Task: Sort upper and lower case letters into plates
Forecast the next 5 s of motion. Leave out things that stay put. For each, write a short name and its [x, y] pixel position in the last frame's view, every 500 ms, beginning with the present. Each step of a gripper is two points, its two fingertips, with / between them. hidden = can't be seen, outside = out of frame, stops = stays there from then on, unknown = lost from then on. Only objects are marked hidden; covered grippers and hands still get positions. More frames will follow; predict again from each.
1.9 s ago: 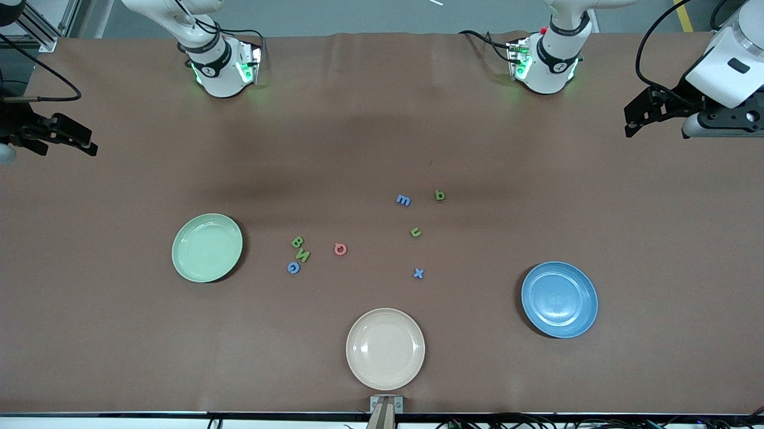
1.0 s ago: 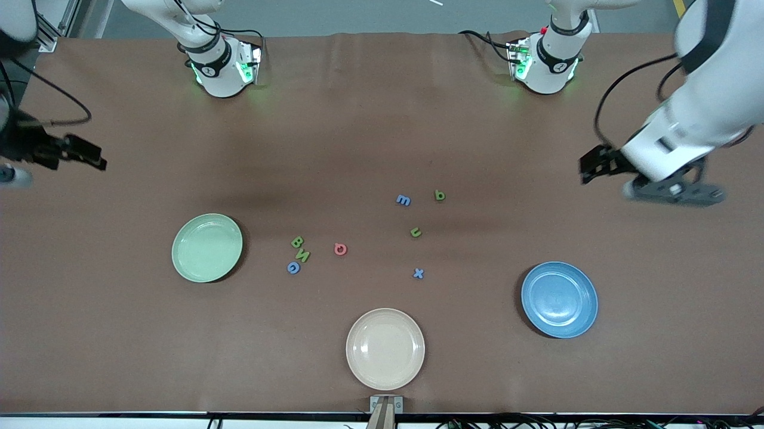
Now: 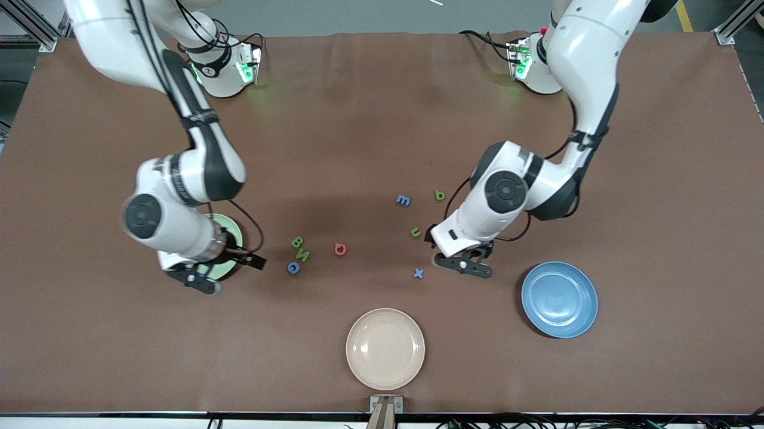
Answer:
blue letter G: [294, 268] hidden hidden hidden hidden hidden hidden hidden hidden [209, 249] hidden
blue letter x: [419, 273] hidden hidden hidden hidden hidden hidden hidden hidden [560, 299] [560, 299]
robot's left gripper: [434, 246]/[468, 256] [415, 261]/[446, 267] [410, 271]/[436, 275] [414, 273]/[432, 276] [416, 273]/[424, 275] [449, 290]/[458, 291] [539, 299]/[548, 301] [549, 295]/[574, 299] [494, 263]/[528, 265] [437, 225]/[465, 222] [434, 209]/[457, 206]
robot's right gripper: [232, 251]/[262, 263] [273, 259]/[300, 271] [282, 262]/[299, 269] [285, 266]/[295, 270] [215, 268]/[226, 271] [199, 251]/[210, 253] [194, 248]/[222, 255] [259, 245]/[288, 255] [286, 253]/[313, 263] [295, 253]/[316, 261] [296, 257]/[305, 261]

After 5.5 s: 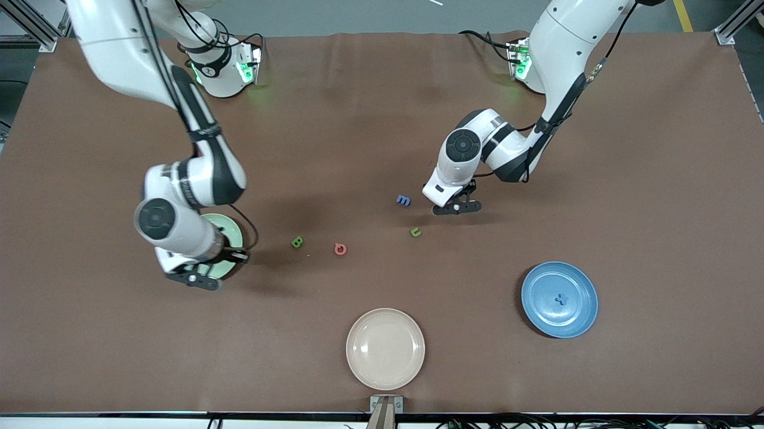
robot's left gripper: [436, 199]/[455, 197] [434, 195]/[448, 194] [436, 201]/[445, 200] [488, 254]/[498, 254] [552, 288]/[562, 288] [538, 289]/[566, 290] [466, 264]/[498, 257] [408, 240]/[435, 226] [407, 238]/[427, 224] [406, 235]/[421, 224] [414, 239]/[421, 235]
robot's right gripper: [233, 257]/[244, 260] [204, 240]/[214, 243] [202, 238]/[222, 243] [238, 241]/[267, 251] [284, 234]/[308, 247] [292, 239]/[302, 245] [264, 245]/[272, 249] [203, 258]/[212, 260] [210, 262]/[221, 265] [194, 248]/[225, 258] [286, 240]/[314, 255]

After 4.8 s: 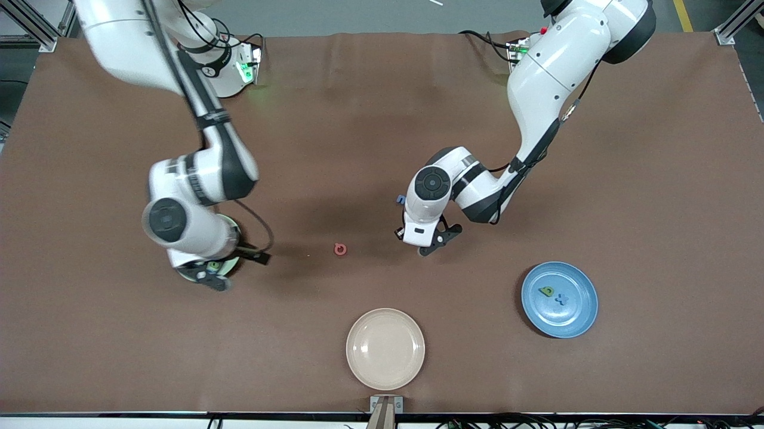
robot's left gripper: [410, 235]/[417, 230] [424, 253]/[432, 248] [507, 288]/[516, 285] [567, 291]/[578, 289] [549, 288]/[581, 284] [467, 256]/[498, 245] [414, 230]/[436, 213] [403, 215]/[418, 197] [398, 206]/[407, 194] [411, 224]/[416, 218] [479, 275]/[486, 269]
robot's right gripper: [233, 244]/[264, 257] [312, 237]/[338, 252] [324, 236]/[349, 252] [328, 239]/[352, 255] [333, 243]/[348, 253] [334, 246]/[345, 254] [275, 258]/[288, 265] [197, 242]/[210, 245] [183, 239]/[196, 241] [170, 234]/[199, 239] [114, 207]/[152, 213]

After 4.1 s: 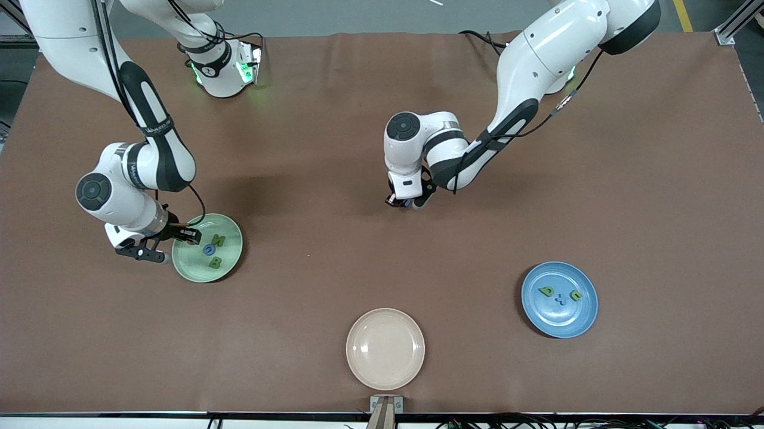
robot's left gripper: [400, 204]/[405, 197] [424, 240]/[430, 234] [503, 284]/[511, 278] [554, 294]/[563, 290] [548, 297]/[573, 289] [579, 267]/[619, 258] [616, 224]/[666, 218] [606, 184]/[661, 183] [637, 162]/[690, 160] [631, 141]/[682, 140] [634, 136]/[685, 134]
robot's right gripper: [184, 238]/[198, 241] [160, 231]/[192, 236] [98, 201]/[137, 207] [58, 194]/[101, 201] [60, 195]/[102, 202] [59, 183]/[101, 188] [58, 162]/[101, 164] [44, 138]/[89, 140] [40, 147]/[87, 149] [48, 159]/[94, 161] [49, 160]/[94, 162]

